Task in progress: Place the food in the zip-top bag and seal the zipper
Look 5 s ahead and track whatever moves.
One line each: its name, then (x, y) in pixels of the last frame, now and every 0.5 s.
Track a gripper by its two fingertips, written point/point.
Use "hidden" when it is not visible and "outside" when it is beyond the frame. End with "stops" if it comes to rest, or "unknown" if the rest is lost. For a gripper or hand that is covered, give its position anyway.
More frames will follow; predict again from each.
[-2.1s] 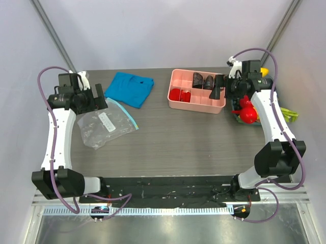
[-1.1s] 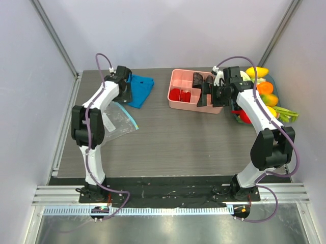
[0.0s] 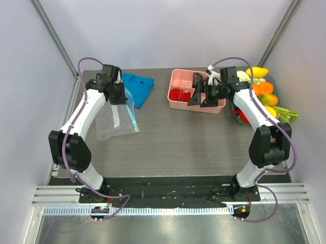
clear zip-top bag with blue zipper: (117, 117) (128, 116) (138, 117) (143, 116) (143, 119) (142, 120) (141, 120) (143, 117) (144, 119) (143, 117) (144, 116)
robot's left gripper: (125, 103)/(126, 103) (141, 104)/(142, 104) (143, 105)/(143, 105) (133, 106)/(146, 105) (140, 99)/(154, 103) (142, 105)/(156, 111) (144, 110)/(147, 111) (126, 105)/(126, 105) (146, 108)/(146, 108) (152, 106)/(152, 106) (151, 106)/(151, 106)
robot's right gripper: (188, 105)/(200, 106) (152, 105)/(161, 105) (155, 111)/(155, 111) (154, 109)/(154, 109) (154, 110)/(154, 110) (153, 108)/(153, 108) (154, 111)/(154, 111) (164, 118)/(164, 118) (177, 108)/(189, 102) (237, 81)/(253, 78) (245, 111)/(261, 109)

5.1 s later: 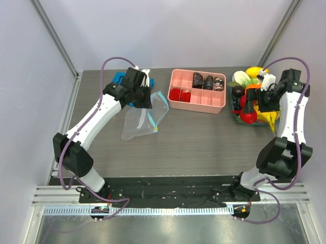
clear zip-top bag with blue zipper: (144, 116) (143, 116) (143, 116) (143, 117) (156, 118) (167, 122) (168, 124) (167, 123) stops
red tomato: (248, 115) (248, 115) (248, 115) (245, 111) (217, 96) (184, 100) (172, 121) (167, 125) (161, 124) stops
robot's left gripper: (151, 107)/(151, 107) (150, 107)/(151, 107) (150, 107)/(151, 107) (150, 109)/(150, 109) (159, 109)/(160, 109) (166, 108)/(167, 108) (166, 111)/(166, 111) stops
robot's right gripper: (243, 112)/(260, 111) (242, 110)/(260, 111) (240, 116)/(258, 117) (241, 114)/(255, 115) (211, 96)/(221, 93) (169, 105)/(176, 98) (168, 128)/(176, 116) (197, 100)/(210, 92) (236, 102)/(254, 101) (236, 105)/(253, 108) (240, 102)/(252, 105)

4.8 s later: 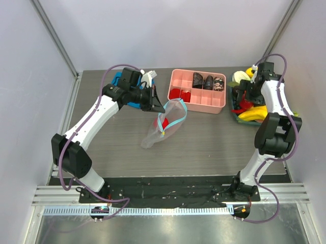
red tomato: (161, 124) (161, 124) (161, 124) (161, 124) (159, 130) (157, 134) stops
dark red apple: (247, 102) (246, 99) (210, 87) (174, 110) (167, 123) (164, 124) stops
orange: hidden hidden (253, 91) (253, 91) (253, 91) (253, 91) (253, 91) (253, 91) (253, 91) hidden (246, 74)
robot's right gripper: (238, 103)/(253, 106) (239, 101)/(252, 102) (208, 93)/(218, 89) (170, 120)/(175, 110) (175, 127)/(183, 113) (229, 90)/(245, 89) (246, 94)/(261, 82) (246, 96)/(258, 82) (246, 99)/(256, 85) (248, 97)/(256, 86) (236, 77)/(248, 67)

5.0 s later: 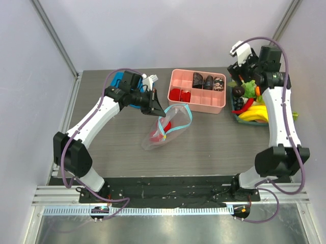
orange: (246, 74) (179, 107) (171, 124) (168, 130) stops
green-orange mango: (268, 100) (268, 100) (268, 100) (268, 100) (268, 100) hidden hidden hidden hidden (207, 80) (175, 117)
robot's right gripper: (232, 77)/(244, 66) (177, 110)/(184, 102) (180, 110)/(191, 101) (251, 84)/(269, 84) (261, 101)/(279, 100) (250, 106)/(266, 96) (259, 104)/(272, 93) (262, 100)/(269, 95) (264, 87)/(272, 81) (209, 79)/(216, 74) (177, 115)/(180, 110)

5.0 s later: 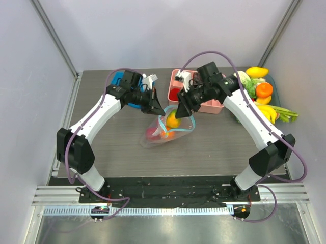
green-orange mango: (174, 119) (177, 124) (178, 126) (178, 127) (178, 127) (178, 127) (178, 127) (178, 127) (179, 127) (183, 129) (182, 129)
bunch of yellow bananas: (259, 115) (259, 115) (259, 115) (259, 115) (259, 115) (259, 115) (258, 114) (259, 108) (254, 82) (202, 83) (188, 104)
robot's left gripper: (165, 114)/(165, 114) (166, 111)/(166, 111) (166, 110)/(166, 110) (166, 111)/(166, 111) (166, 111)/(166, 111) (165, 112)/(166, 112) (165, 110)/(165, 110) (165, 110)/(165, 110) (166, 109)/(166, 109) (168, 108)/(168, 108) (168, 107)/(168, 107)
robot's right gripper: (176, 116)/(180, 112) (201, 95)/(214, 86) (253, 105)/(269, 97) (264, 127)/(282, 121) (268, 131)/(285, 127) (269, 129)/(280, 127) (274, 128)/(274, 127) (279, 122)/(281, 121) (273, 103)/(275, 102) (221, 86)/(223, 84) (208, 104)/(209, 103)

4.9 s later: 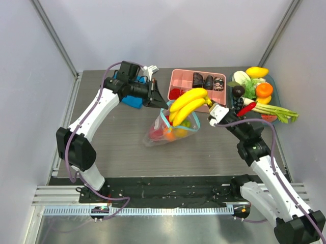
clear zip-top bag with blue zipper: (172, 126) (170, 125) (172, 127) (172, 127) (170, 126) (171, 125) (168, 124) (167, 125) (168, 127) (169, 127) (169, 133)
red tomato: (155, 134) (153, 129) (156, 133) (157, 135) (159, 133) (160, 127) (156, 123) (155, 122) (158, 124) (159, 129) (161, 135)
dark red apple: (167, 121) (167, 118) (168, 122) (168, 123) hidden (171, 115) (169, 116) (169, 118) (171, 120) (172, 122) hidden
orange: (170, 134) (167, 131) (170, 134) (172, 135) (172, 136) hidden (161, 131) (162, 131) (163, 133) (171, 137) (175, 143)
green-orange mango: (182, 129) (180, 131) (182, 130) (184, 130) (182, 132) (179, 133) (175, 133) (173, 134) (174, 136) (176, 131) (177, 134)
bunch of yellow bananas: (188, 105) (185, 102) (183, 104) (181, 114) (176, 124) (172, 126) (169, 125) (168, 126) (169, 127) (169, 131) (168, 137)
robot's left gripper: (168, 107)/(168, 107) (168, 108)/(168, 108) (168, 107)/(169, 107) (169, 106)/(170, 106) (170, 107)/(170, 107) (169, 107)/(169, 107) (168, 107)/(168, 107) (168, 107)/(168, 107) (167, 109)/(167, 109) (159, 111)/(159, 111) (162, 121)/(162, 121)
robot's right gripper: (209, 102)/(211, 100) (202, 104)/(204, 102) (206, 95)/(207, 93) (202, 104)/(204, 102) (190, 112)/(191, 110) (190, 120)/(188, 106) (192, 115)/(202, 103) (188, 138)/(196, 133) (186, 132)/(186, 132) (191, 118)/(191, 118) (186, 120)/(186, 120)

